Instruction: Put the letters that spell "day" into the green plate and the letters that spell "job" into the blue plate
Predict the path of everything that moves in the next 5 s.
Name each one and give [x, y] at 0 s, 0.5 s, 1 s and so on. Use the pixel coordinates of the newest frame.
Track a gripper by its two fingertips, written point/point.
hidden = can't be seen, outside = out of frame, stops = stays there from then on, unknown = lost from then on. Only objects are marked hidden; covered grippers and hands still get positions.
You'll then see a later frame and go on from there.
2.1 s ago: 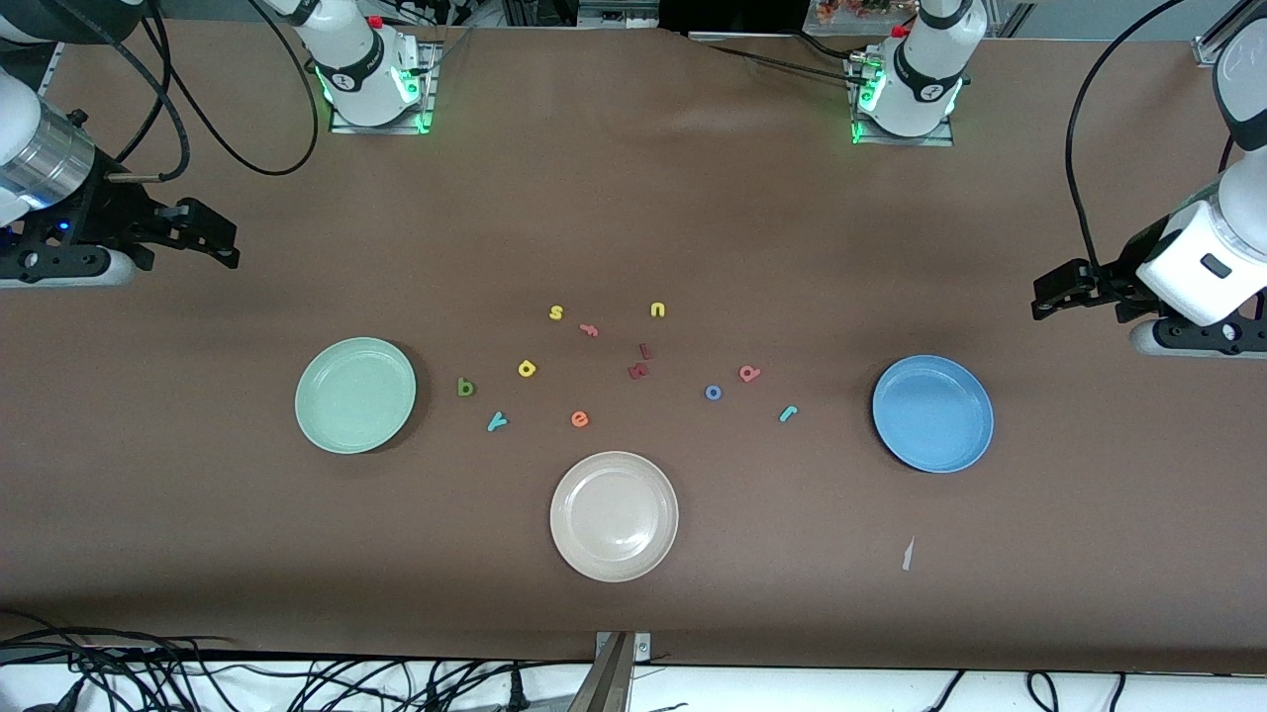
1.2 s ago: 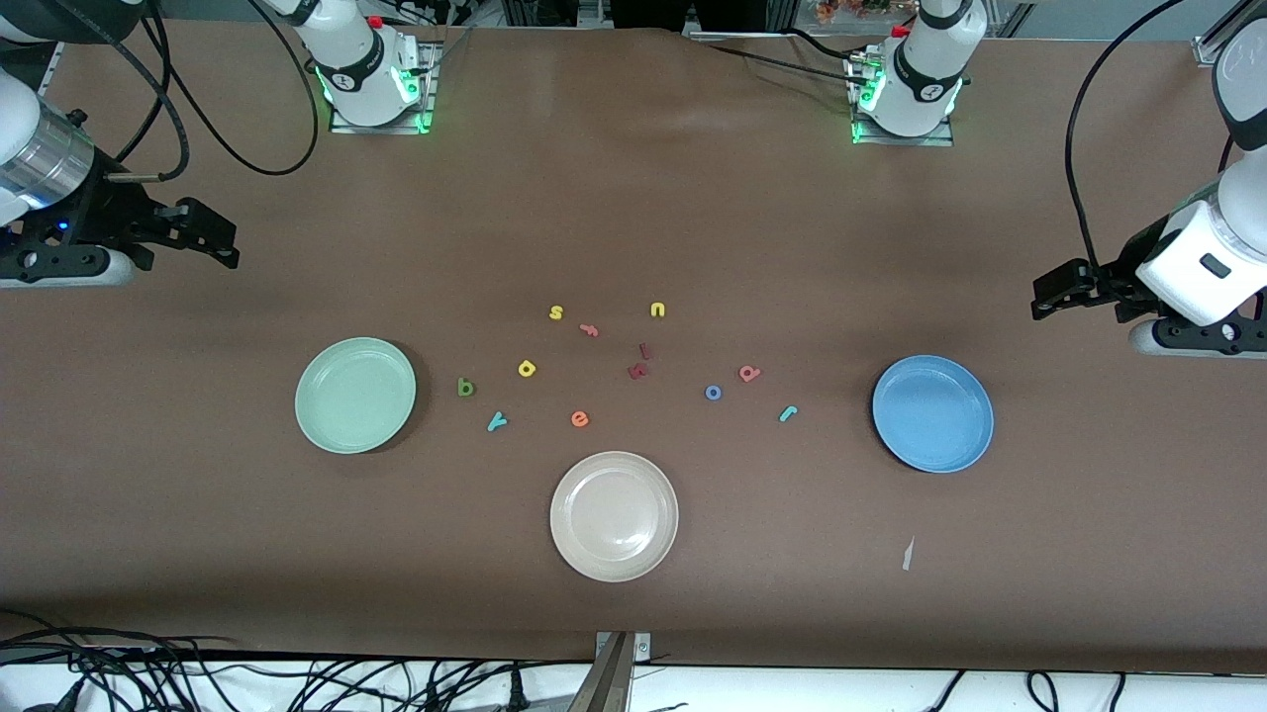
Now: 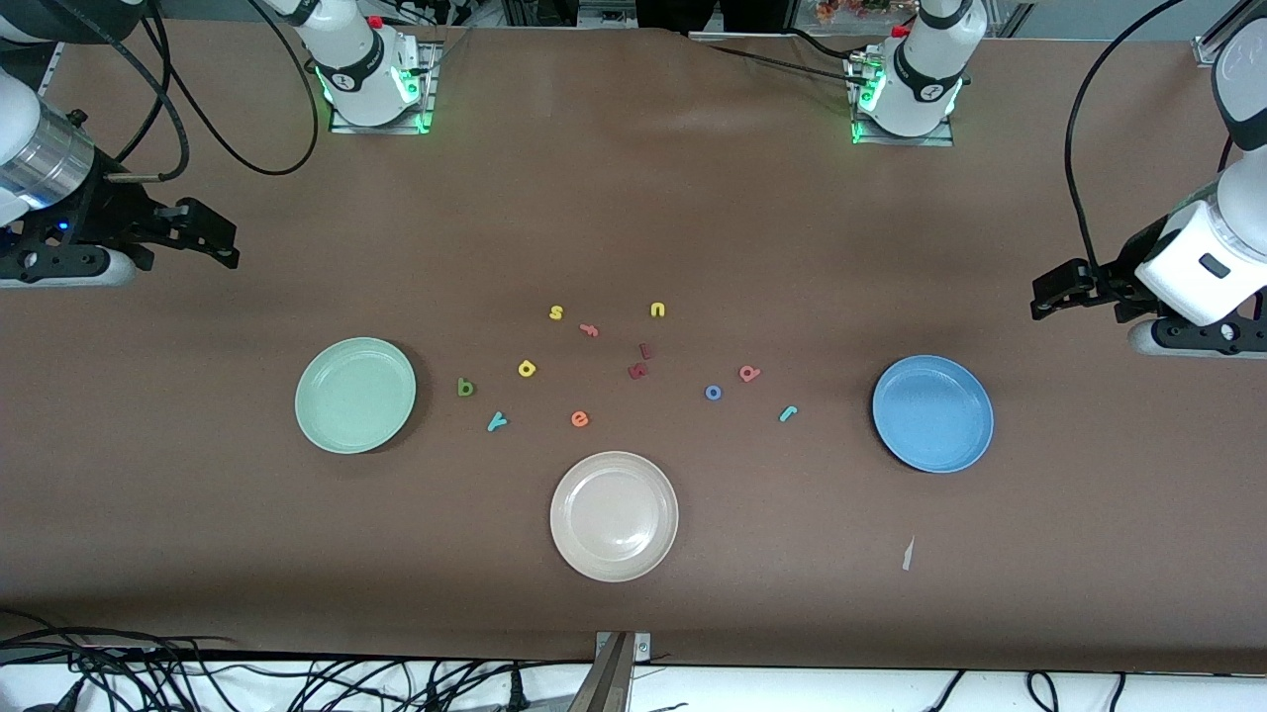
robot's left gripper: [1035, 311]/[1112, 314] [1035, 311]/[1112, 314] [1034, 311]/[1112, 314] [1034, 311]/[1111, 314] [1034, 311]/[1111, 314] [1034, 311]/[1111, 314] [1034, 311]/[1111, 314] [1034, 311]/[1111, 314] [1034, 311]/[1111, 314] [1016, 309]/[1092, 315] [890, 345]/[953, 378]

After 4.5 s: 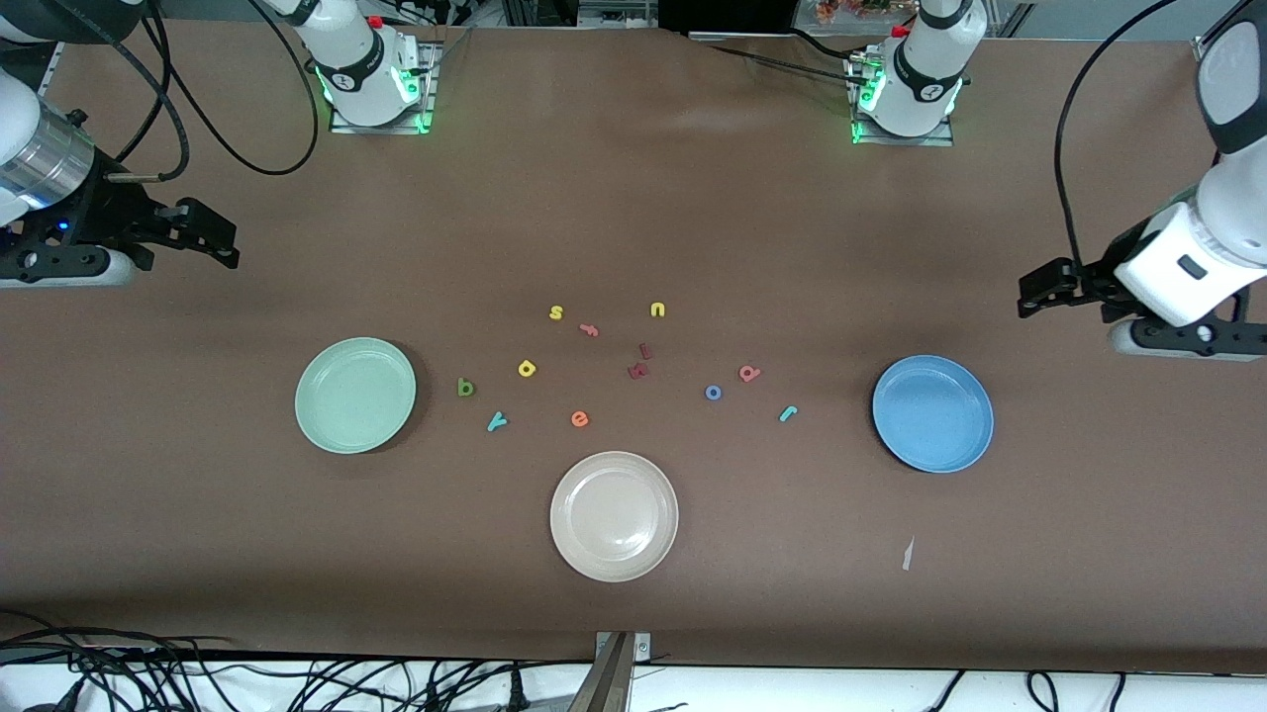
teal letter j: [788, 413] [788, 413] [788, 413] hidden hidden hidden hidden hidden hidden hidden [925, 425]
robot's left gripper: [1020, 309]/[1096, 315] [896, 342]/[961, 373] [811, 396]/[859, 433] [765, 399]/[806, 435] [771, 408]/[810, 444] [780, 406]/[818, 441] [781, 410]/[806, 435] [772, 411]/[784, 423] [774, 416]/[779, 420] [797, 422]/[802, 426] [915, 427]/[921, 431]
robot's right gripper: [155, 263]/[232, 261] [155, 264]/[233, 261] [159, 266]/[236, 264] [172, 286]/[248, 283] [247, 329]/[316, 323] [328, 348]/[389, 337] [381, 376]/[436, 364] [413, 385]/[466, 375] [438, 392]/[489, 383] [447, 393]/[488, 386] [455, 392]/[482, 387]

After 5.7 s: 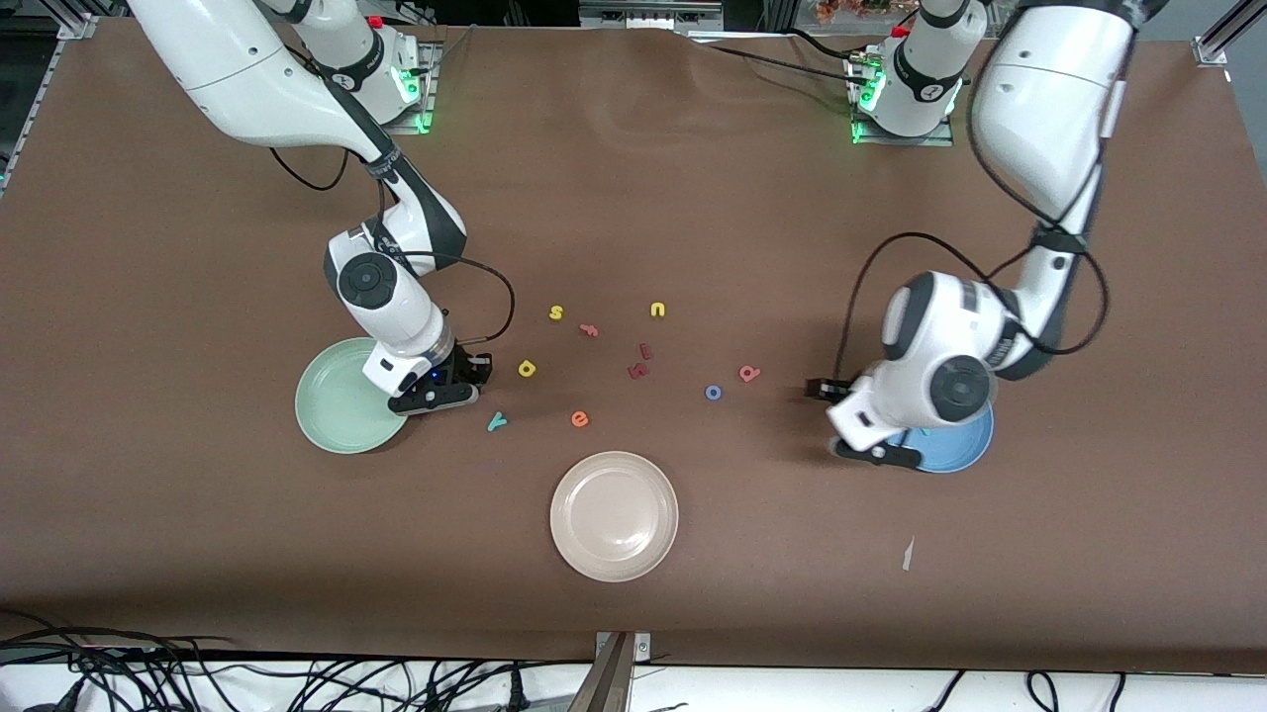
red letter b: [748, 372] hidden hidden hidden hidden hidden hidden hidden hidden hidden [907, 419]
robot's left gripper: [820, 394]/[869, 402] [752, 360]/[797, 389] [722, 361]/[758, 400] [723, 355]/[755, 394] [727, 354]/[757, 392] [733, 353]/[761, 388] [737, 357]/[759, 384] [744, 367]/[753, 378] [795, 389]/[806, 399] [882, 396]/[896, 404] [917, 406]/[935, 412]
robot's right gripper: [461, 392]/[475, 390] [407, 397]/[422, 394] [346, 397]/[373, 391] [380, 398]/[414, 395] [469, 401]/[501, 407] [472, 411]/[501, 420] [477, 418]/[506, 426] [480, 424]/[506, 431] [486, 427]/[495, 430] [487, 428]/[492, 429] [428, 422]/[434, 423]

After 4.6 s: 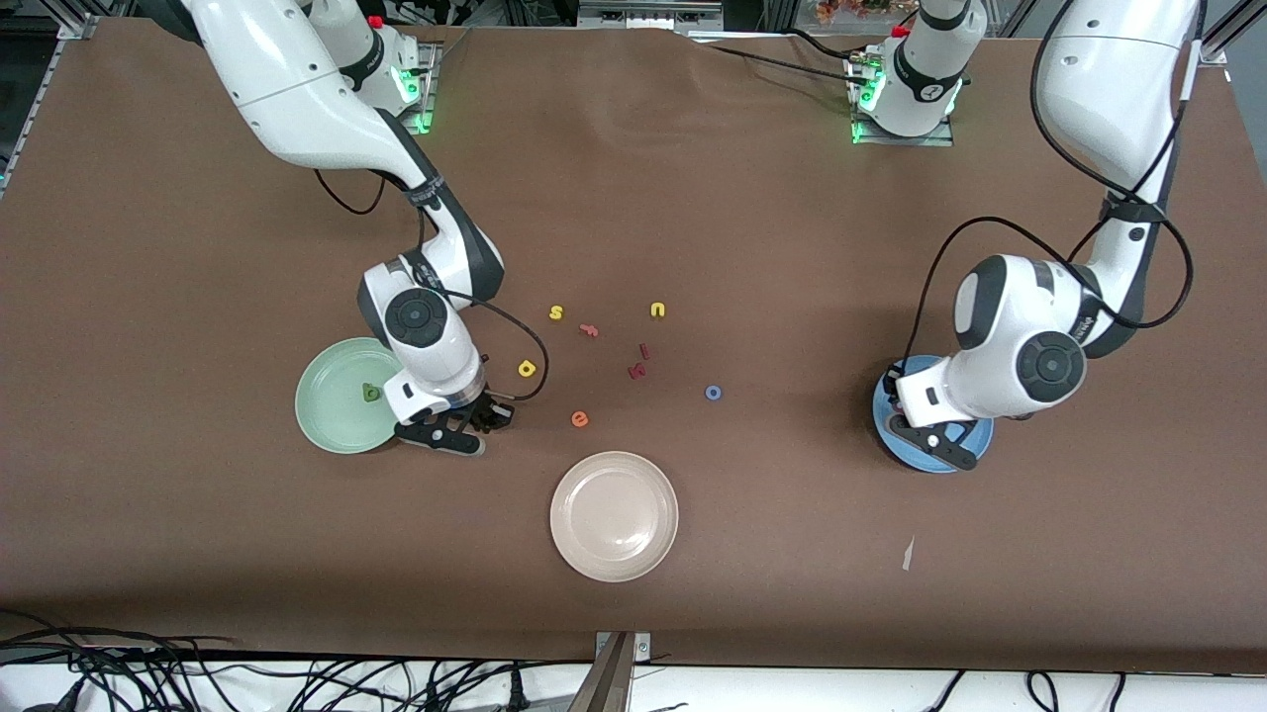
yellow letter a: [527, 368] [527, 368] [527, 368] [527, 368] [527, 368] [527, 368] [527, 368] [527, 368] [527, 368] [466, 375] [389, 383]
robot's left gripper: [893, 398]/[908, 405] [912, 408]/[937, 416] [823, 402]/[877, 406] [733, 390]/[785, 384] [700, 392]/[749, 382] [699, 390]/[735, 383] [701, 388]/[722, 384] [711, 394]/[726, 392] [800, 416]/[815, 418] [881, 406]/[897, 410] [922, 399]/[950, 408]
robot's right gripper: [479, 427]/[485, 428] [406, 416]/[411, 417] [346, 375]/[368, 375] [429, 358]/[459, 362] [501, 359]/[529, 365] [511, 361]/[539, 368] [513, 362]/[541, 369] [514, 367]/[540, 373] [517, 369]/[535, 373] [507, 375]/[522, 378] [386, 388]/[404, 388]

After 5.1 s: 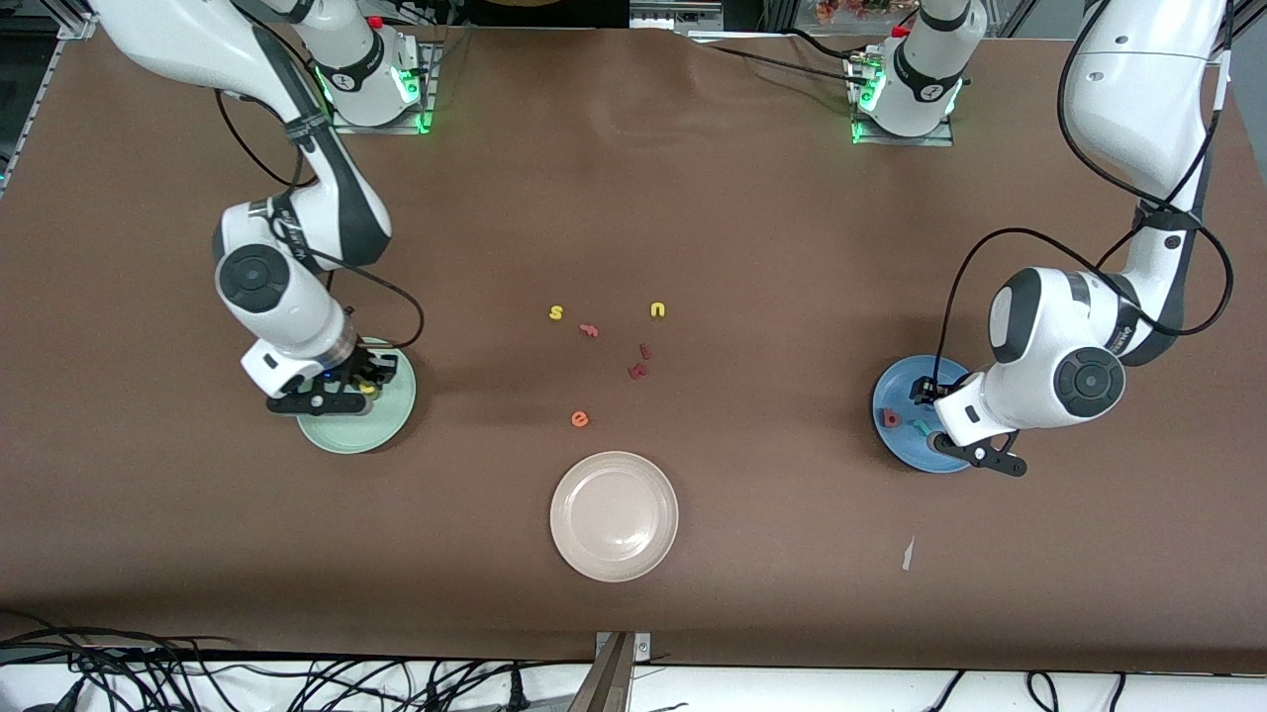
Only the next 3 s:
yellow letter a: [368, 386] hidden [382, 364] stops
robot's left gripper: [918, 399]/[957, 412] [956, 382]/[1017, 401] [1020, 348]/[1093, 367] [1040, 305]/[1120, 320] [1066, 294]/[1148, 306] [1056, 288]/[1138, 300] [1050, 284]/[1130, 292]
robot's right gripper: [361, 385]/[379, 385] [337, 363]/[388, 366] [300, 347]/[361, 350] [200, 281]/[276, 279] [162, 269]/[242, 267] stops

